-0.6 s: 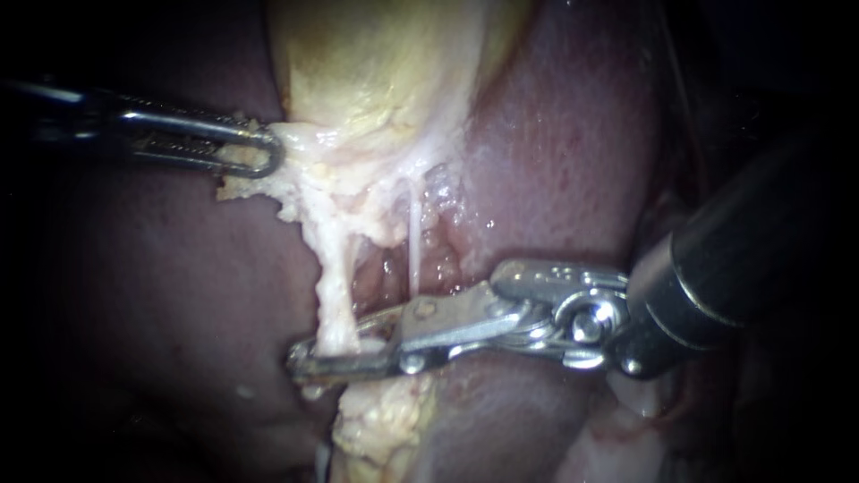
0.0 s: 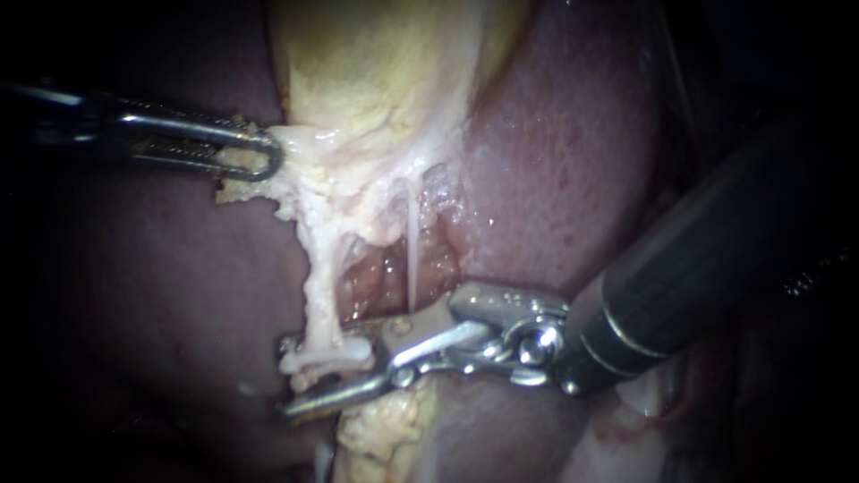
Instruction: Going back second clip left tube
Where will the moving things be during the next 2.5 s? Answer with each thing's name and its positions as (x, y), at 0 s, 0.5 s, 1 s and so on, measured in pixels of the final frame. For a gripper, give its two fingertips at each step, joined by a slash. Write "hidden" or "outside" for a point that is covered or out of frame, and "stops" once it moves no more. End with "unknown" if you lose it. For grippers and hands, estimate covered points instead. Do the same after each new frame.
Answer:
white surgical clip: (327, 357) (341, 305) (351, 310) (354, 316) (360, 319) (369, 322)
thick pale duct with fatty tissue: (323, 268) (337, 251) (340, 253) (341, 256) (350, 257) (365, 259)
left gripper: (282, 158)/(277, 153) (283, 157)/(278, 152) (281, 157)/(276, 152) (281, 157)/(275, 152) (301, 163)/(296, 158) (335, 174)/(330, 168)
right gripper: (286, 343)/(283, 412) (307, 280)/(298, 345) (340, 270)/(331, 338) (431, 259)/(430, 340) (491, 247)/(496, 334) (508, 238)/(512, 326)

